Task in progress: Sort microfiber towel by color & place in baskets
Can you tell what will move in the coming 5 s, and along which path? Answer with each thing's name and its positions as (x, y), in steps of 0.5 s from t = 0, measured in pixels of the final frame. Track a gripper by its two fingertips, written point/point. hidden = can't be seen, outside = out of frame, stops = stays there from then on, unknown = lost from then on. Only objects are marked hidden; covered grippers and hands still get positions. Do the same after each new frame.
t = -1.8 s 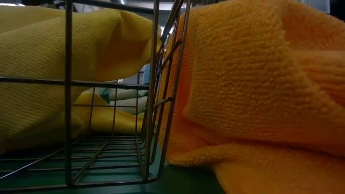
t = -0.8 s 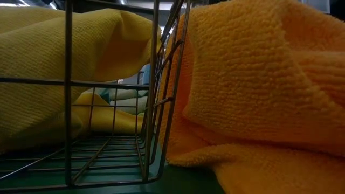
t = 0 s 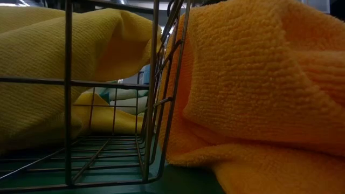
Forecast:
pale gray-green towel: (128, 101) (128, 101) (128, 101) (129, 97) (131, 87) (132, 81) (132, 72) (153, 45) hidden hidden hidden
black gripper: (97, 78)/(135, 73) (98, 78)/(135, 73) (103, 80)/(134, 75) (117, 85)/(132, 83) (122, 67)/(131, 66) (124, 54)/(130, 54) (124, 35)/(130, 35) outside outside outside outside

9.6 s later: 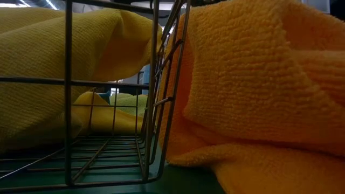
lime green towel: (133, 106) (133, 106) (133, 106) (133, 106) (133, 106) (133, 106) (133, 107) (133, 102) (133, 95) (136, 92) (136, 91)
black gripper: outside outside outside outside (121, 54)/(146, 51) (124, 72)/(142, 67) (133, 99)/(135, 90) (137, 92)/(138, 85) (140, 70)/(146, 68) (144, 62)/(150, 61) (145, 60)/(151, 59)

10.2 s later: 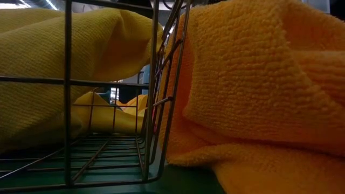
fluffy yellow towel: (141, 108) (141, 108) (141, 108) (141, 108) (141, 108) (141, 108) (141, 109) (141, 109) (142, 98) (148, 47) (123, 18)
black gripper: outside outside outside outside (137, 65)/(129, 59) (143, 86)/(133, 80) (146, 101)/(136, 94) (146, 100)/(138, 95) (148, 78)/(142, 77) outside outside

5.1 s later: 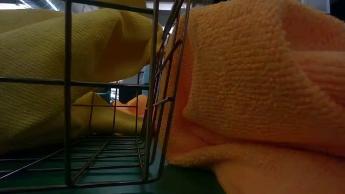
fluffy yellow towel: (116, 13) (64, 12) (37, 19) (28, 28) (24, 33) stops
ribbed yellow towel: (59, 78) (59, 78) (60, 84) (60, 91) (60, 95) (60, 94) stops
fluffy orange towel: (259, 97) (259, 97) (259, 97) (259, 97) (259, 97) (259, 97) (259, 97) (259, 97) (259, 97) (257, 100) (256, 103)
black gripper: outside outside (35, 8)/(27, 8) (42, 18)/(28, 16) (49, 30)/(22, 27) (51, 27)/(13, 25) (53, 27)/(11, 24) (52, 20)/(9, 18) outside outside outside

